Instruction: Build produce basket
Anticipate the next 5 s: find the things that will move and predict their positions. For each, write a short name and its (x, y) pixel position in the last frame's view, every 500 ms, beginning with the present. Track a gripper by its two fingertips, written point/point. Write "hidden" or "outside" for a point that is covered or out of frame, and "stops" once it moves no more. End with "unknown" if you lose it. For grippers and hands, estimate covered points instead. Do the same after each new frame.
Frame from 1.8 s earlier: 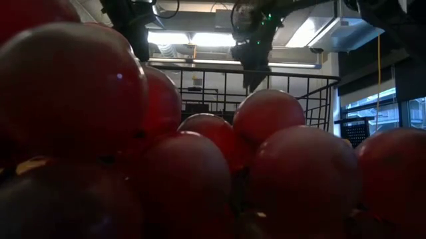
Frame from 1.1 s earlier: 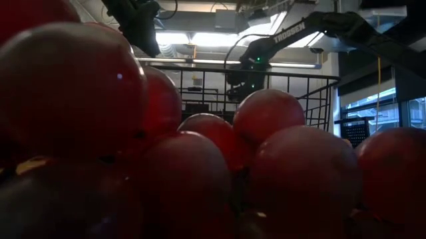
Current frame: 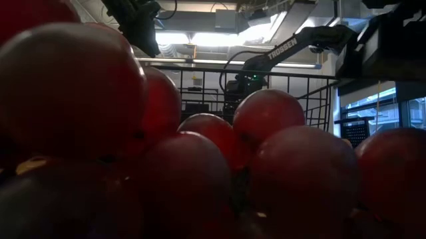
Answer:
robot's left gripper: (157, 57)/(160, 55) (157, 57)/(160, 55) (157, 57)/(160, 55) (157, 57)/(160, 55) (157, 57)/(160, 55) (155, 59)/(157, 57) (153, 76)/(157, 75) (181, 100)/(185, 98) (182, 116)/(186, 114) (183, 116)/(187, 114) (183, 117)/(190, 114)
robot's right gripper: (243, 145)/(245, 146) (243, 144)/(244, 146) (242, 145)/(242, 145) (240, 145)/(240, 145) (216, 121)/(216, 122) (202, 118)/(197, 117) (216, 100)/(212, 100) (236, 67)/(234, 72) (243, 68)/(242, 73) (234, 66)/(234, 70) (229, 64)/(229, 67)

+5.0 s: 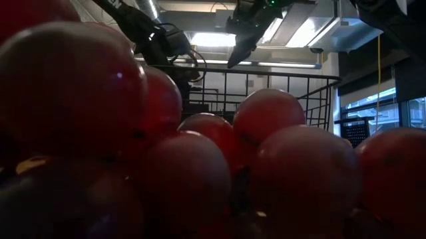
yellow lemon: hidden hidden hidden hidden hidden hidden hidden (183, 69) (186, 87) (188, 103) (187, 113)
robot's left gripper: (183, 117)/(190, 114) (180, 134)/(195, 130) (181, 147)/(197, 143) (183, 147)/(198, 144) (191, 145)/(198, 143) (188, 131)/(194, 129) (178, 89)/(183, 85) (185, 72)/(187, 65) (190, 77)/(191, 71) (190, 111)/(192, 106) (189, 118)/(193, 113)
robot's right gripper: (229, 64)/(229, 67) (229, 64)/(229, 67) (229, 64)/(229, 67) (229, 64)/(228, 67) (228, 64)/(228, 67) (228, 64)/(228, 67) (228, 64)/(228, 67) (231, 43)/(224, 50) (250, 26)/(240, 34) (251, 10)/(240, 20) (251, 10)/(240, 19)

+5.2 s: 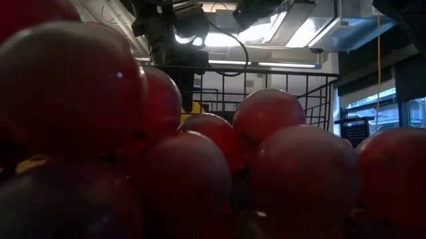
yellow lemon: (188, 113) (189, 114) (191, 113) (192, 112) (192, 112) (193, 99) (194, 91) (194, 91) (194, 91) hidden hidden
robot's left gripper: (189, 118)/(193, 113) (189, 118)/(193, 113) (192, 118)/(196, 111) (192, 117)/(196, 111) (192, 116)/(195, 110) (197, 96)/(196, 92) (197, 93)/(195, 88) (197, 94)/(195, 89) (196, 94)/(196, 89) (200, 92)/(199, 86) (198, 93)/(200, 88)

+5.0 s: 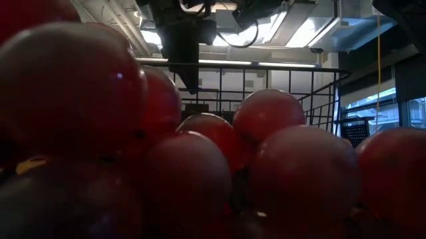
robot's left gripper: (198, 93)/(200, 88) (177, 72)/(174, 58) (160, 65)/(154, 46) (86, 36)/(97, 13) outside outside outside outside outside outside outside
robot's right gripper: (250, 12)/(239, 21) (246, 12)/(235, 20) (243, 11)/(232, 19) (252, 6)/(238, 12) outside/(237, 1) outside outside outside outside stops

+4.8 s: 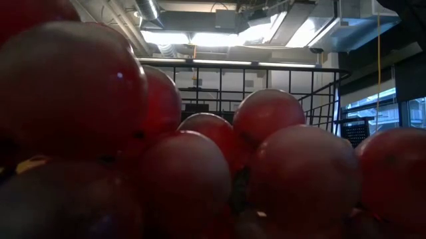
red bell pepper: hidden hidden hidden hidden hidden hidden hidden (101, 41) (139, 48) (166, 70) (183, 98)
robot's left gripper: outside outside outside outside outside outside (27, 51)/(24, 25) (108, 56)/(114, 40) (149, 57)/(156, 43) (174, 72)/(182, 64) (186, 105)/(196, 100)
robot's right gripper: outside outside outside outside outside outside outside outside outside (236, 25)/(233, 34) (247, 27)/(244, 37)

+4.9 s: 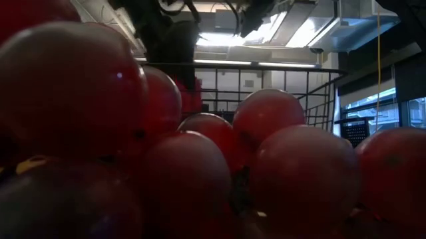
red bell pepper: (182, 97) (186, 102) (189, 107) (192, 111) (194, 110) (194, 112) (190, 123) (192, 126) stops
black wire basket: (226, 118) (226, 118) (225, 118) (224, 118) (224, 118) (223, 117) (219, 112) (220, 119) stops
robot's left gripper: (187, 99)/(196, 93) (190, 113)/(203, 105) (190, 113)/(204, 105) (189, 113)/(205, 104) (191, 112)/(207, 103) (191, 113)/(207, 100) (184, 114)/(204, 102) (193, 88)/(211, 77) (141, 67)/(156, 62) (124, 55)/(142, 48) (115, 52)/(133, 45)
robot's right gripper: (246, 27)/(242, 36) (249, 28)/(245, 37) (249, 28)/(245, 37) (250, 29)/(244, 37) (234, 25)/(229, 32) (222, 20)/(218, 27) (221, 20)/(217, 26) (221, 20)/(217, 26) (220, 19)/(216, 25) (234, 18)/(230, 29) outside/(256, 13)

